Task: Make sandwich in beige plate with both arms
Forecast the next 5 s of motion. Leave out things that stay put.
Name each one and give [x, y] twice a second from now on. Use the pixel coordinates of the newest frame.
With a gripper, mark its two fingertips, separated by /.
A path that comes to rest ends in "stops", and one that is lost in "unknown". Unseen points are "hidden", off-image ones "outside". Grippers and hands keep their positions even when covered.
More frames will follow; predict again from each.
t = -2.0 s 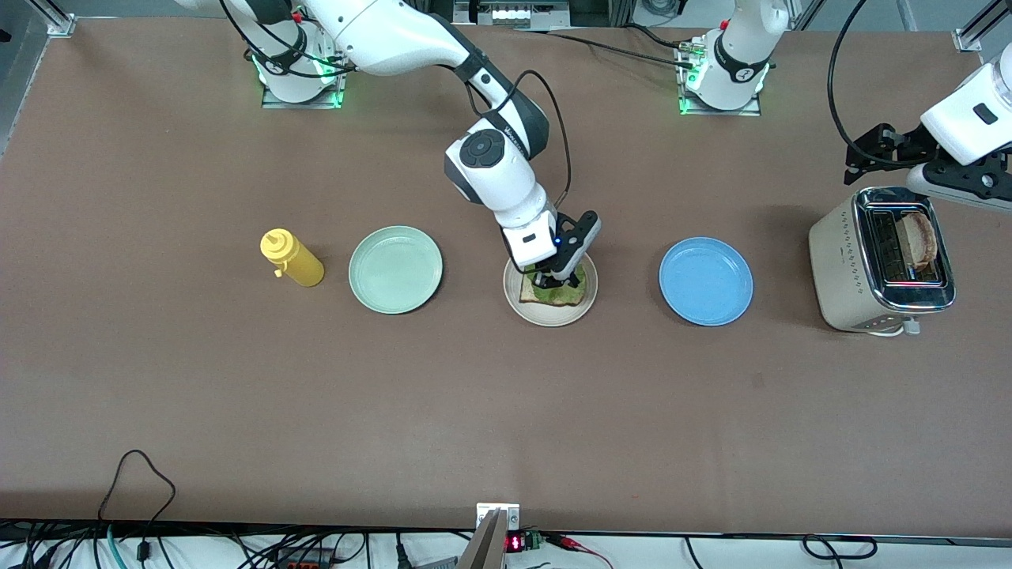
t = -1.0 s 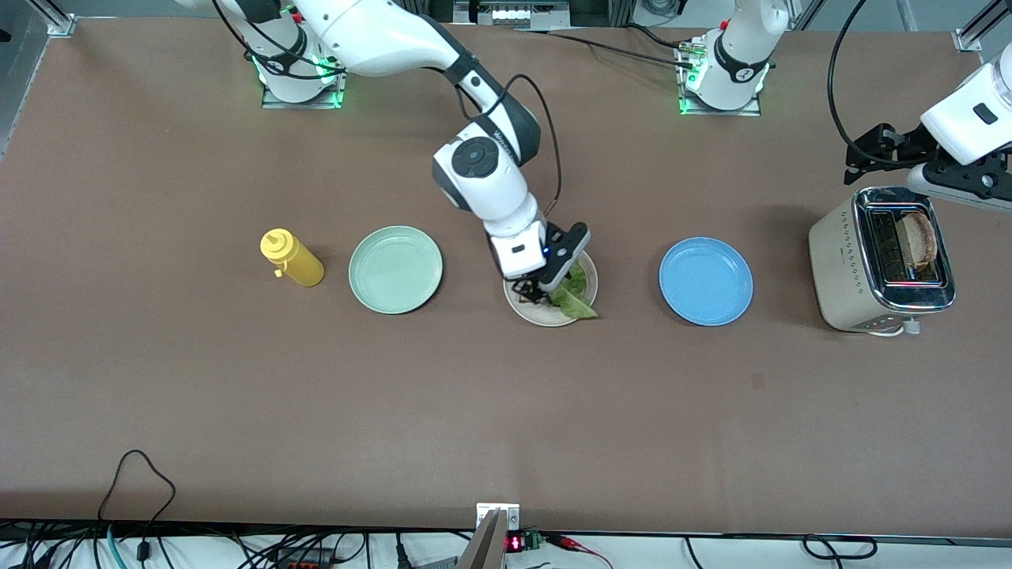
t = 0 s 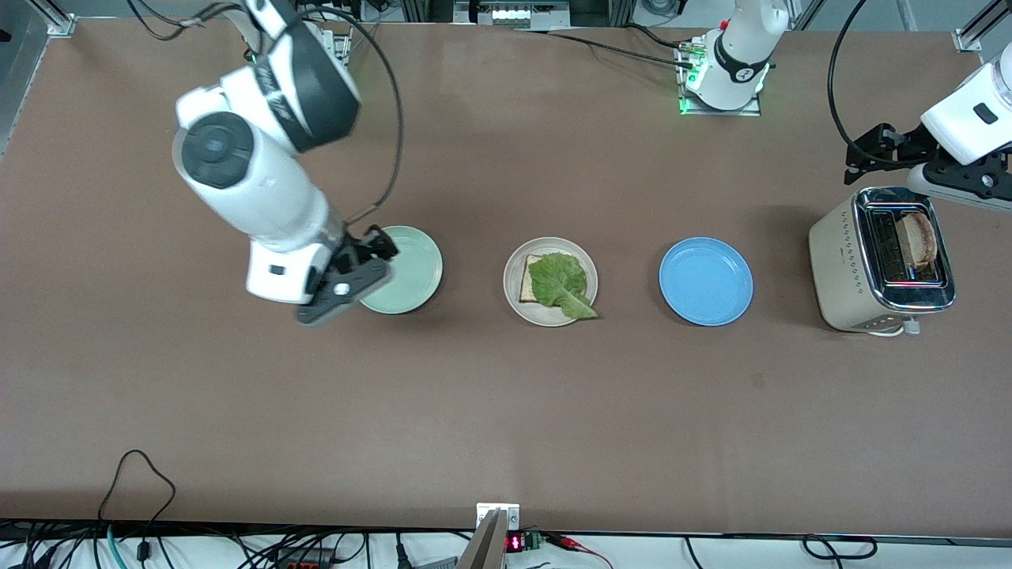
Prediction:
slice of toast: [916, 242] [916, 242] [916, 242] [916, 242] [916, 242] [916, 242] [918, 242] [921, 242] [924, 242] [929, 242] [854, 249]
robot's left gripper: [848, 180]/[914, 194] [870, 200]/[934, 211] [885, 221]/[944, 227] [914, 239]/[972, 241] [909, 253]/[964, 254] [898, 246]/[948, 246] [903, 241]/[923, 242] [907, 240]/[920, 240] [924, 236]/[933, 237] [926, 239]/[935, 240] [887, 238]/[898, 241]
robot's right gripper: [333, 301]/[383, 271] [209, 265]/[270, 259] [112, 230]/[177, 234] [84, 199]/[149, 204] [99, 190]/[163, 194] [97, 188]/[161, 193] [84, 183]/[149, 189] [88, 182]/[153, 187] [90, 182]/[155, 187] [96, 181]/[162, 185] [72, 177]/[139, 182]

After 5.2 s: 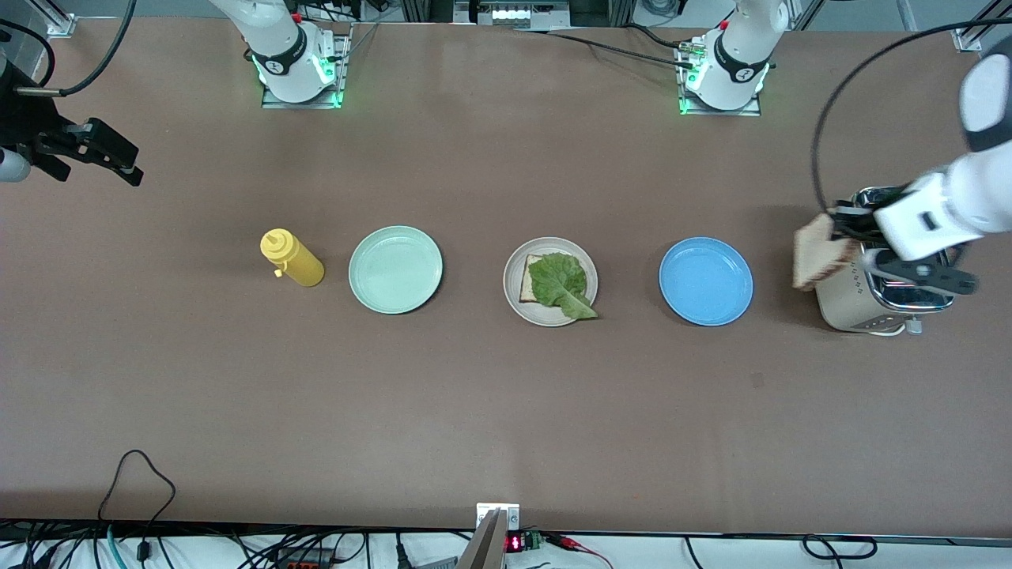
slice of toast: [824, 251] [652, 244] [569, 276] [549, 281] stops
robot's left gripper: [831, 235]/[840, 238] [658, 231]/[666, 233] [569, 272]/[573, 273] [561, 276]/[564, 278] [563, 272]/[565, 274] [561, 265]/[571, 272] [572, 264]/[594, 281] [589, 257]/[616, 279] [656, 252]/[695, 272] [711, 257]/[764, 269] [780, 237]/[841, 242]

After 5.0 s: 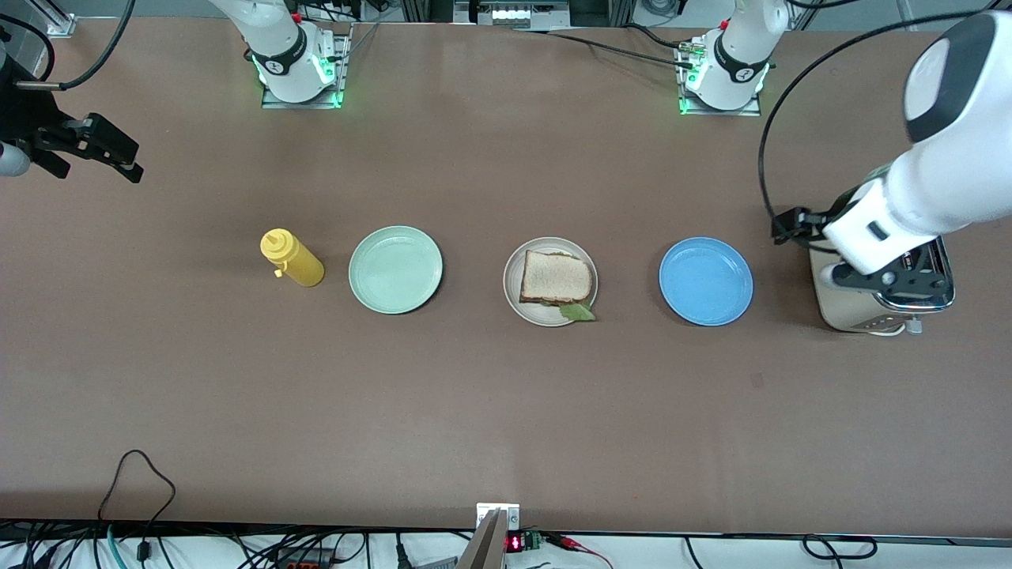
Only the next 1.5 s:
robot's left gripper: [777, 239]/[838, 245] [830, 214]/[894, 219] [837, 197]/[901, 205] [841, 195]/[905, 203]

